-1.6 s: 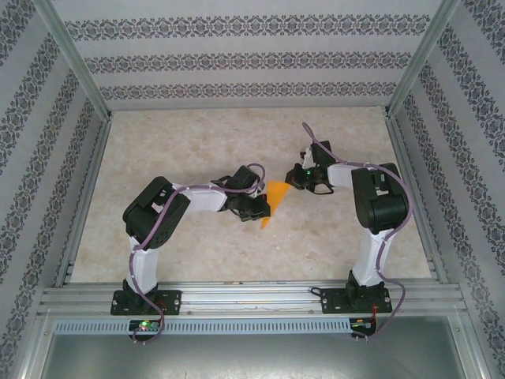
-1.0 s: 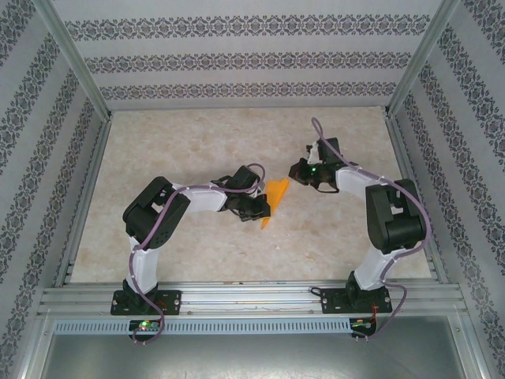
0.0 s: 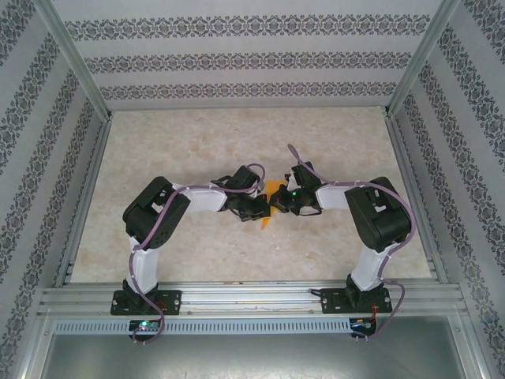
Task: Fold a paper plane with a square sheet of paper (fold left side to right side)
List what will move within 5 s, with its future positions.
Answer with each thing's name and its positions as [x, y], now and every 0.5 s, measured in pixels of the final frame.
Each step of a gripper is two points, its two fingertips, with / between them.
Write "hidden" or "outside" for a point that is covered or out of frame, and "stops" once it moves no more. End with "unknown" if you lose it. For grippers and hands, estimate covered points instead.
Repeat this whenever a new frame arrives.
robot's left gripper: [269, 217]/[269, 217] [266, 217]/[267, 217] [271, 220]/[271, 220] [270, 223]/[270, 223] [269, 226]/[269, 225] [268, 226]/[268, 226] [267, 228]/[267, 228] [266, 237]/[267, 237] [263, 227]/[263, 227] [269, 223]/[270, 223] [268, 226]/[268, 226]

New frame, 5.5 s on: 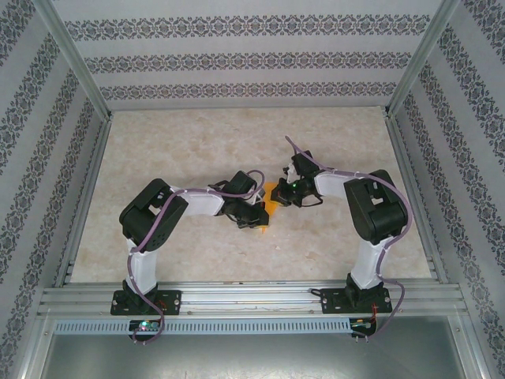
robot's left gripper: [268, 226]/[268, 226] [273, 217]/[273, 217] [272, 220]/[273, 220] [269, 225]/[269, 225] [262, 235]/[263, 235] [259, 233]/[259, 233] [240, 195]/[245, 195] [208, 187]/[226, 188] [188, 191]/[215, 193] [185, 196]/[211, 197] [184, 197]/[210, 197]
robot's right gripper: [271, 201]/[271, 201] [271, 202]/[271, 202] [271, 202]/[272, 202] [272, 203]/[272, 203] [272, 203]/[273, 203] [272, 201]/[273, 201] [276, 176]/[287, 181] [272, 193]/[298, 198] [264, 190]/[292, 194] [256, 188]/[283, 191] [262, 193]/[280, 195]

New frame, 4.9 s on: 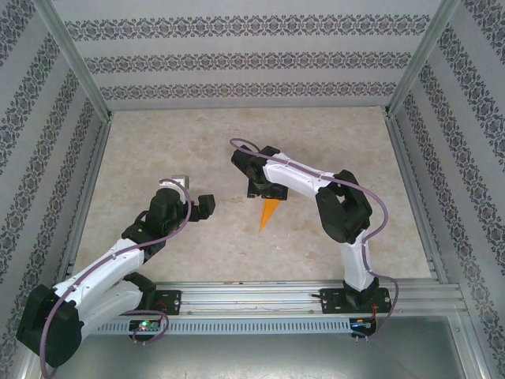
orange paper plane: [272, 200] [272, 199] [272, 198] [269, 193] [265, 187] [263, 197] stops
robot's left gripper: [184, 196]/[210, 197] [184, 198]/[210, 198] [182, 198]/[208, 199] [180, 196]/[206, 195] [184, 192]/[207, 186] [197, 187]/[217, 181] [201, 190]/[220, 184] [201, 190]/[220, 184] [195, 185]/[215, 178] [192, 184]/[212, 177] [190, 185]/[210, 178]
robot's right gripper: [260, 194]/[281, 196] [266, 196]/[280, 197] [272, 200]/[275, 200] [276, 187]/[276, 187] [272, 185]/[273, 185] [267, 194]/[267, 194] [267, 193]/[267, 193] [266, 191]/[272, 194] [272, 190]/[283, 191] [263, 202]/[274, 203] [260, 202]/[271, 202]

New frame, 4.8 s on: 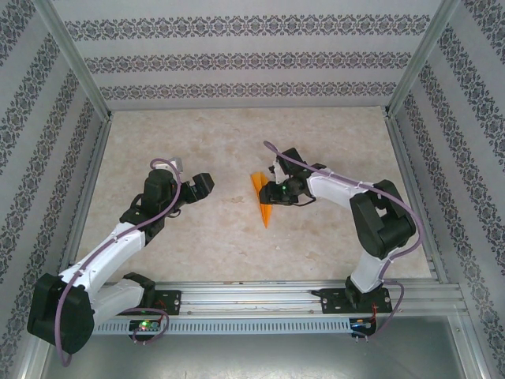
orange paper plane: [263, 196] [263, 196] [263, 197] [263, 197] [263, 187] [264, 163] [265, 158] [267, 161] [267, 161] stops
robot's right gripper: [262, 201]/[272, 202] [260, 202]/[269, 203] [260, 207]/[267, 207] [262, 210]/[266, 210] [265, 210]/[265, 210] [267, 172]/[267, 172] [267, 169]/[267, 169] [269, 174]/[270, 174] [267, 175]/[271, 175] stops

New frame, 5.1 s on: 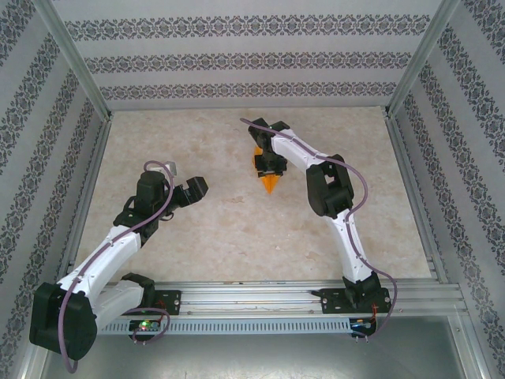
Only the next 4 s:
robot's left gripper: [184, 191]/[205, 183] [184, 190]/[205, 183] [182, 187]/[203, 179] [168, 180]/[191, 172] [161, 178]/[185, 169] [158, 179]/[182, 169] [155, 179]/[181, 170] [149, 178]/[176, 170] [134, 181]/[164, 175]
robot's right gripper: [265, 177]/[274, 176] [265, 174]/[274, 174] [264, 169]/[277, 168] [276, 170]/[297, 166] [308, 181]/[338, 181] [332, 184]/[362, 188] [339, 182]/[368, 187] [330, 177]/[357, 179] [325, 171]/[351, 171]

